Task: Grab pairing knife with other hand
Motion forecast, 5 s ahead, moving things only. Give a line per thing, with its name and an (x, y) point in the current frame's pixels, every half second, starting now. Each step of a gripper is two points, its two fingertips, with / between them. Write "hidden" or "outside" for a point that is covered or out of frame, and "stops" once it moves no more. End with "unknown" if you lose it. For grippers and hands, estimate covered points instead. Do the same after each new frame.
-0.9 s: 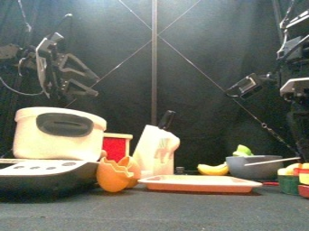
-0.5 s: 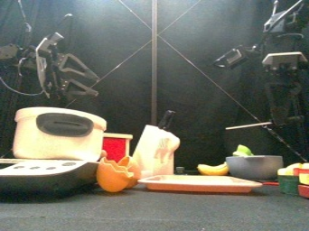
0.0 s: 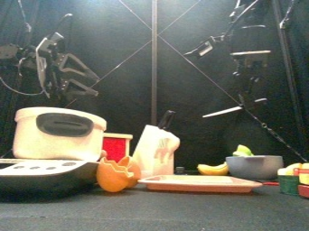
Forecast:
paring knife with black handle: (236, 109) (219, 111) (202, 114) (195, 118) (195, 121) (195, 121) (195, 121) (195, 121) (192, 121) (190, 120) (189, 120)
left gripper: (99, 79)/(98, 94) (98, 79)/(97, 94) (98, 80)/(97, 94) (97, 81)/(96, 95) (96, 81)/(95, 96) (95, 82)/(95, 96) stops
right gripper: (249, 108)/(247, 105) (230, 110)/(228, 107) (212, 112)/(210, 109) (205, 115)/(203, 113) (205, 118)/(203, 116) (205, 119)/(202, 116) (205, 118)/(203, 116) (205, 118)/(202, 116) (201, 118)/(199, 115) (199, 117)/(196, 114) (198, 116)/(195, 114)

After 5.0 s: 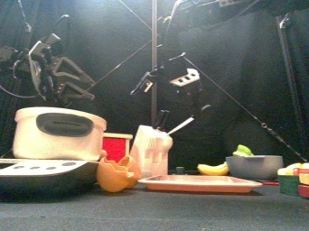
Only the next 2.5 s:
paring knife with black handle: (189, 120) (198, 103) (198, 85) (183, 71) (183, 73) (183, 74)
left gripper: (94, 83)/(94, 98) (96, 79)/(96, 93) (108, 65)/(108, 82) (137, 52)/(134, 72) (152, 62)/(150, 75) (160, 68)/(159, 77)
right gripper: (198, 116)/(196, 114) (208, 100)/(206, 97) (208, 84)/(207, 82) (195, 73)/(194, 71) (194, 76)/(193, 73) (194, 77)/(193, 74)

